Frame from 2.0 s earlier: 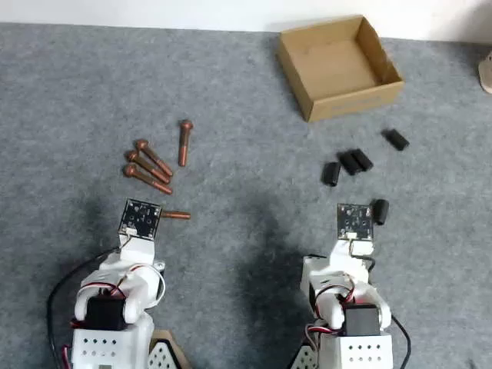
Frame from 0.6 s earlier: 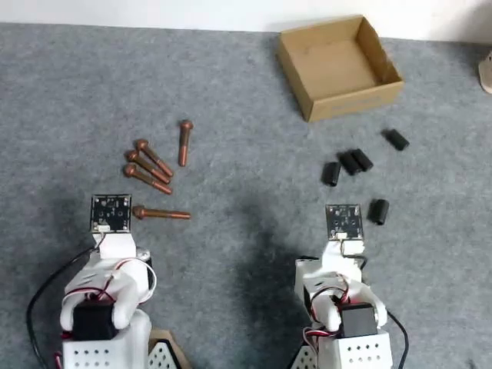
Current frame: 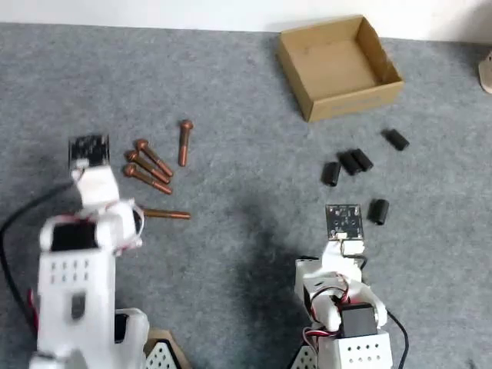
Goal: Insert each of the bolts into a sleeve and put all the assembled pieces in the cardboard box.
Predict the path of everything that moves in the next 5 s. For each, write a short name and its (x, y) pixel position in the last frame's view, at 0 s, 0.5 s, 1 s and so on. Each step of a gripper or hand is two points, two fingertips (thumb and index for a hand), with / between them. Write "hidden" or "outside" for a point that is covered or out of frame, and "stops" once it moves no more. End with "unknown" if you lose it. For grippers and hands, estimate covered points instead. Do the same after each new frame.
copper bolt: (184, 142) (184, 142) (184, 142) (184, 142) (184, 142) hidden hidden hidden hidden hidden (164, 214)
left gripper: (108, 214)/(117, 212) (137, 169)/(148, 169) (163, 138)/(179, 140) (173, 129)/(192, 132) (173, 134)/(193, 136) (174, 138)/(192, 140) (175, 143)/(188, 145) (176, 148)/(184, 150) (172, 164)/(180, 165) (167, 182)/(175, 184) (162, 201)/(170, 202)
right gripper: (324, 260)/(332, 259) (324, 260)/(332, 259) (324, 260)/(332, 259) (324, 260)/(332, 259) (324, 260)/(332, 259) (324, 260)/(332, 259) (324, 259)/(332, 258) (324, 258)/(332, 258) (333, 255)/(341, 255) (345, 250)/(353, 251) (356, 245)/(364, 247)

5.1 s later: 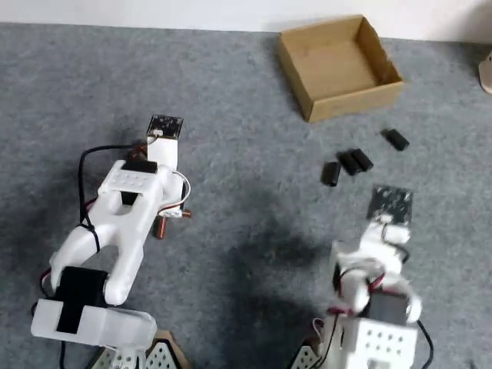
right gripper: (358, 244)/(367, 247) (378, 215)/(395, 220) (377, 211)/(399, 218) (375, 206)/(403, 217) (374, 206)/(402, 216) (371, 207)/(397, 216) (367, 206)/(391, 214) (367, 208)/(390, 215) (366, 216)/(390, 216) (367, 217)/(392, 219) (375, 219)/(400, 225)

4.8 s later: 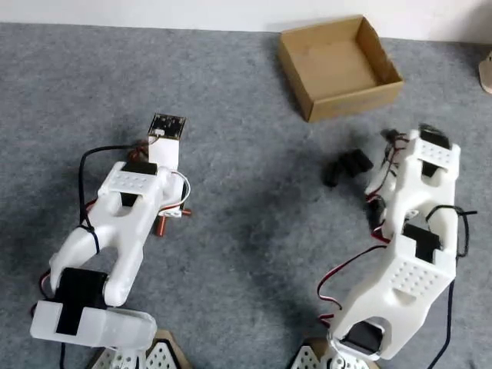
copper bolt: (164, 211) (164, 211) (164, 209) (164, 208) (165, 208) (165, 208) (165, 208) (165, 208) (167, 210) (176, 203) (195, 183)
left gripper: (161, 202)/(169, 204) (161, 202)/(169, 203) (161, 200)/(169, 202) (161, 199)/(170, 201) (161, 199)/(170, 201) (161, 199)/(170, 201) (161, 199)/(170, 201) (161, 199)/(170, 201) (164, 200)/(173, 202) (174, 193)/(183, 195) (193, 175)/(203, 177)
right gripper: (372, 218)/(397, 223) (380, 221)/(406, 229) (385, 212)/(412, 216) (374, 221)/(398, 220) (373, 222)/(392, 222) (376, 226)/(392, 226) (377, 236)/(393, 232) (376, 237)/(391, 232) (372, 219)/(387, 216) (355, 205)/(370, 203) (318, 199)/(334, 197)

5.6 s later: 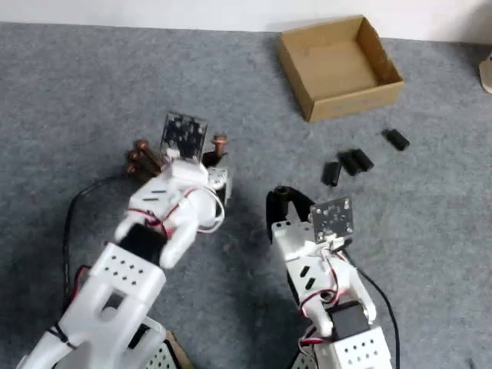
copper bolt: (218, 160) (237, 148) (251, 165) (249, 175) (247, 176) (240, 167) (234, 157) (233, 157) (238, 165) (246, 173) (255, 188)
black sleeve: (281, 201) (270, 205) (265, 208) (258, 213) (257, 214) (252, 208) (248, 203) (247, 203) (250, 202) (253, 200) (257, 200)
left gripper: (215, 152)/(227, 155) (232, 138)/(247, 139) (243, 154)/(258, 154) (243, 165)/(257, 166) (241, 167)/(254, 168) (234, 158)/(247, 159) (227, 149)/(240, 150) (226, 151)/(239, 151) (230, 158)/(244, 157) (240, 166)/(253, 166) (243, 175)/(281, 192)
right gripper: (273, 192)/(290, 189) (262, 197)/(279, 192) (258, 199)/(274, 194) (249, 204)/(264, 198) (248, 204)/(263, 199) (244, 199)/(257, 192) (239, 193)/(252, 186) (238, 192)/(251, 185) (241, 191)/(254, 184) (246, 190)/(262, 184) (249, 188)/(268, 181)

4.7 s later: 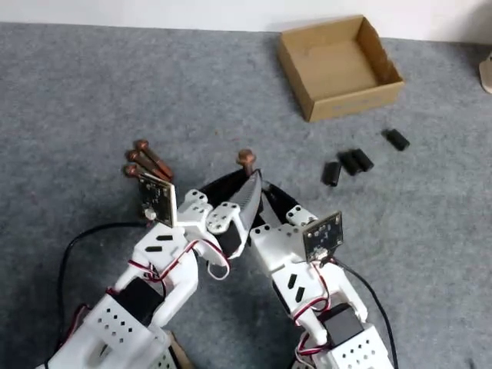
copper bolt: (250, 177) (259, 196) (274, 198) (289, 199) (301, 195) (308, 169) (311, 125) (312, 83) (313, 54) (310, 77) (314, 86)
black sleeve: (255, 200) (258, 200) (274, 201) (289, 203) (301, 199) (306, 191) hidden hidden hidden hidden hidden
left gripper: (244, 169)/(258, 171) (242, 179)/(296, 206) (224, 176)/(284, 199) (205, 173)/(273, 192) (194, 171)/(266, 188) (194, 171)/(266, 188) (195, 171)/(267, 190) (197, 173)/(268, 195) stops
right gripper: (248, 190)/(266, 184) (250, 186)/(269, 179) (265, 188)/(284, 181) (280, 190)/(298, 184) (292, 186)/(310, 181) (299, 160)/(316, 156) (302, 114)/(319, 112) (303, 74)/(320, 71) (304, 47)/(321, 44) (302, 72)/(318, 69) (305, 86)/(332, 85)
human hand: outside outside outside outside outside outside outside outside (433, 322)/(423, 287) (394, 324)/(397, 300) outside

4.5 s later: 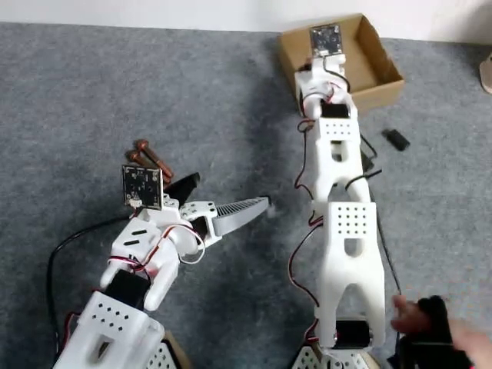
copper bolt: (310, 77) (314, 85) (316, 89) stops
black sleeve: (396, 139) (396, 139) (396, 139) (396, 139) hidden hidden hidden (385, 180) (387, 188) stops
right gripper: (301, 71)/(317, 68) (305, 85)/(331, 84) (334, 96)/(364, 94) (386, 104)/(413, 98) (379, 140)/(407, 131) (375, 150)/(404, 140) (377, 154)/(405, 146) (385, 164)/(412, 168) (404, 165)/(430, 172) (415, 173)/(442, 185) (395, 186)/(422, 197)

